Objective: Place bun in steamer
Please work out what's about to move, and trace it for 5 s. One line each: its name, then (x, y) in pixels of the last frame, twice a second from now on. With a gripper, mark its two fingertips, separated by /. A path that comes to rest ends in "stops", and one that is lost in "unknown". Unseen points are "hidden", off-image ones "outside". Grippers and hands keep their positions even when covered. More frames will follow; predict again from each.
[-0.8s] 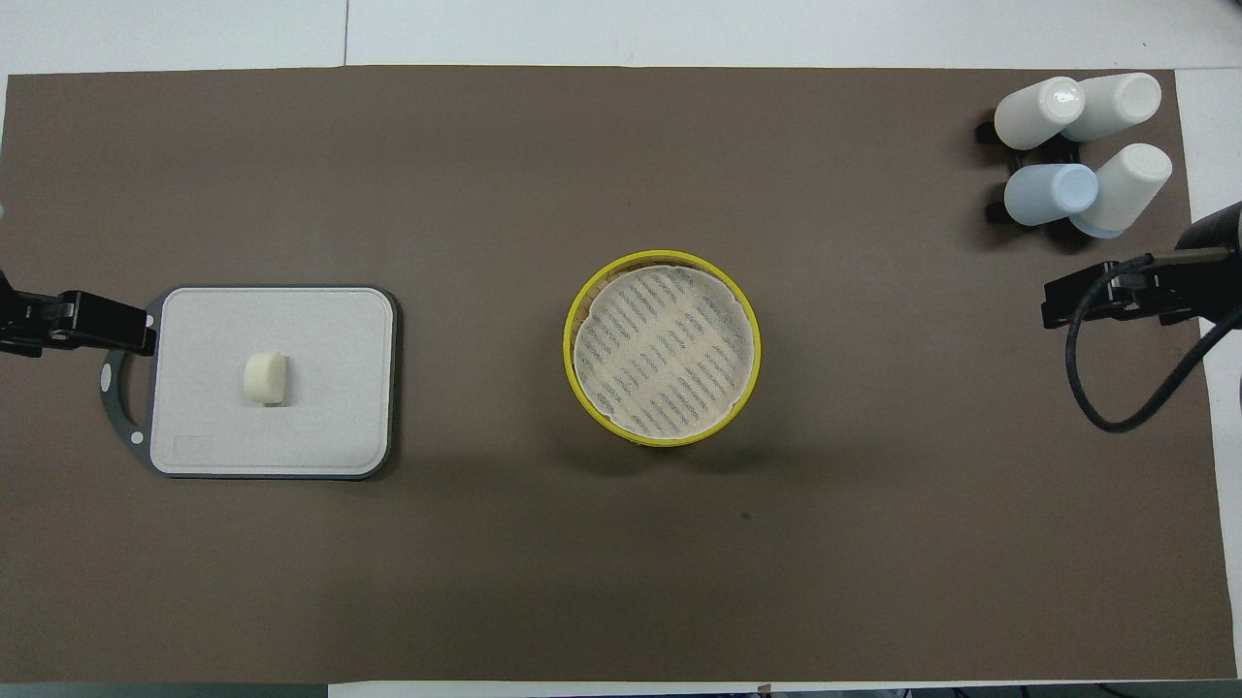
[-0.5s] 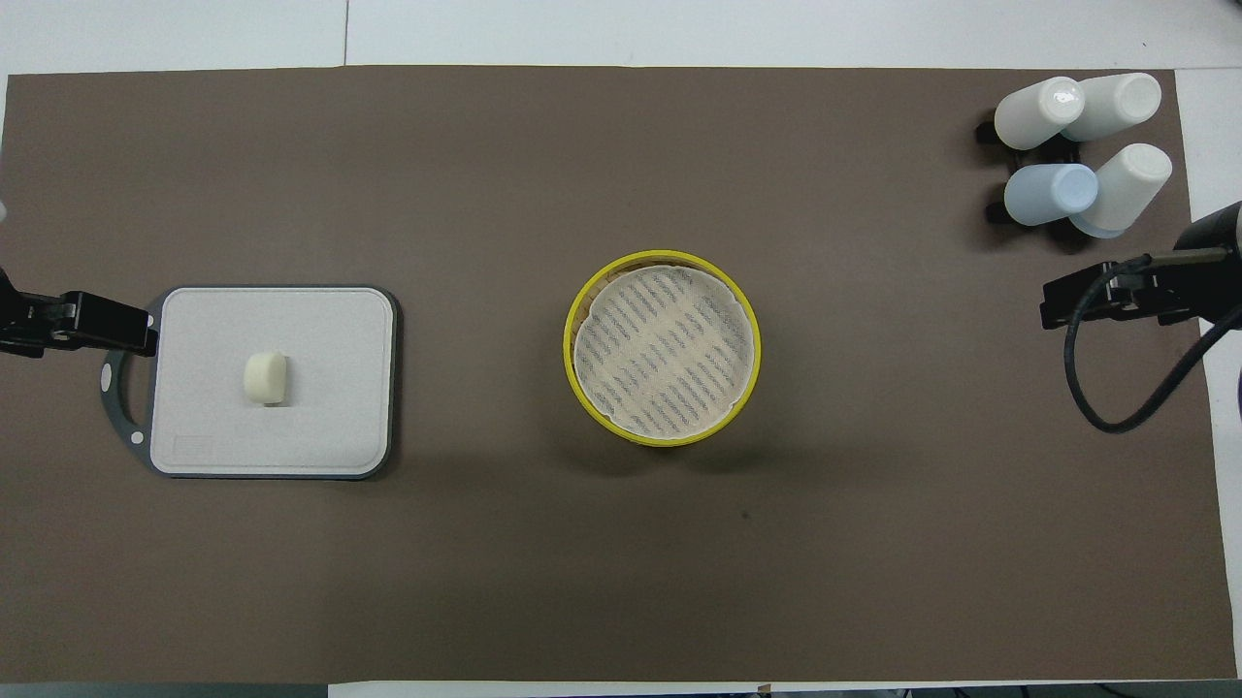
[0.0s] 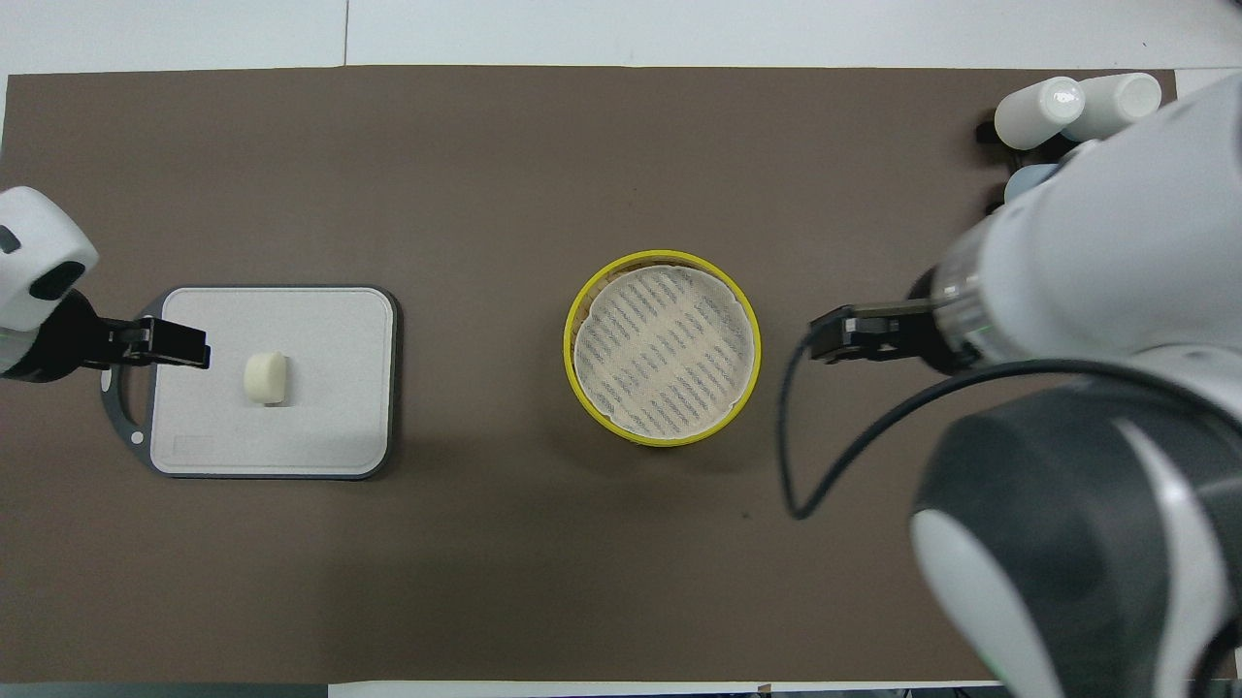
small white bun: (266, 378) (266, 378) (266, 378) (274, 370) (285, 322) hidden hidden hidden (644, 366) hidden hidden
yellow-rimmed woven steamer lid: (662, 347) (662, 347) (662, 347) (665, 345) (832, 286) (1091, 240) (1155, 236) (1159, 240) (1099, 239) (741, 295) (689, 327)
robot's left gripper: (201, 355)/(108, 358) (293, 383)/(221, 382) (309, 383)/(242, 381) (290, 380)/(269, 379) (283, 324)/(258, 327) (569, 321)/(544, 330) (664, 373)/(638, 379) (676, 358)/(616, 375) (472, 314)/(391, 340) (211, 335)/(118, 346) (166, 365)/(65, 366)
robot's right gripper: (927, 350)/(821, 352) (603, 367)/(520, 367) (595, 372)/(519, 373) (582, 362)/(566, 362) (681, 317)/(673, 319) (986, 283)/(978, 288) (1032, 293)/(1024, 298) (1028, 297)/(1020, 302) (977, 290)/(969, 294) (614, 337)/(606, 339) (581, 350)/(573, 352)

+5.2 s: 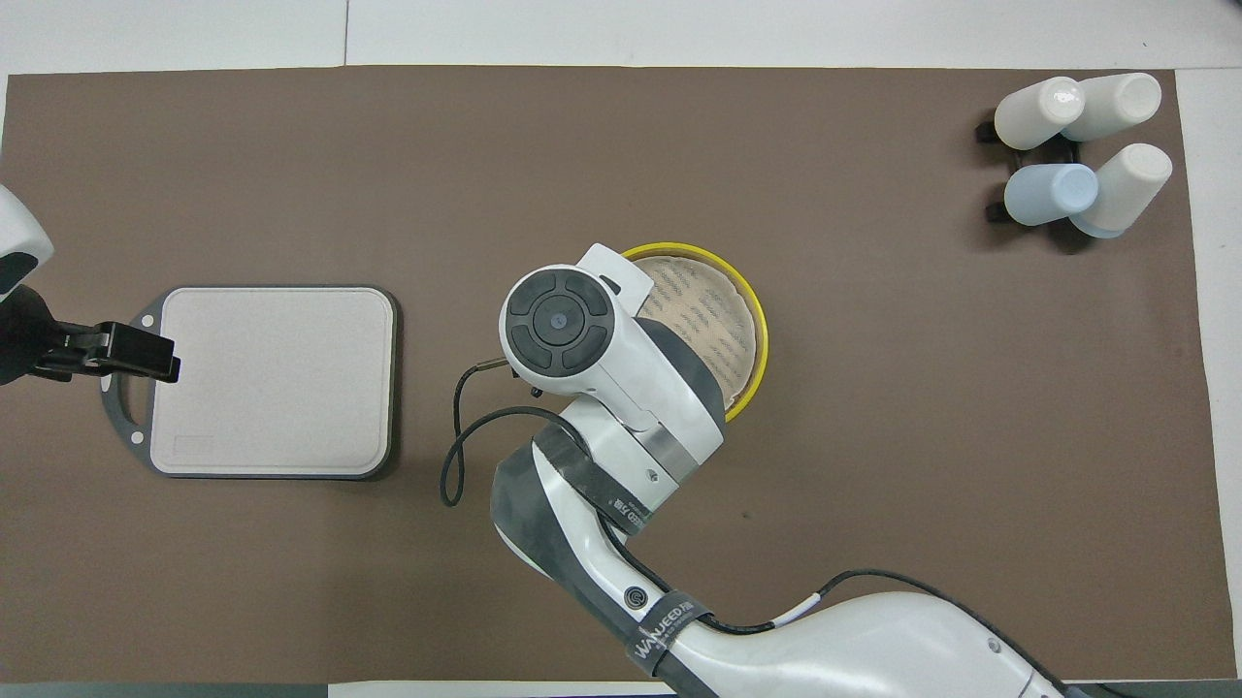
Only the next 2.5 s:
robot's left gripper: (168, 368)/(67, 368) (155, 354)/(52, 355) (143, 344)/(38, 345) (146, 335)/(43, 338) (154, 340)/(52, 342) (155, 341)/(53, 342)
robot's right gripper: (581, 355)/(574, 357) (575, 363)/(568, 364) (598, 358)/(543, 367) (883, 294)/(789, 305) (1091, 341)/(982, 356) (1085, 329)/(978, 344)

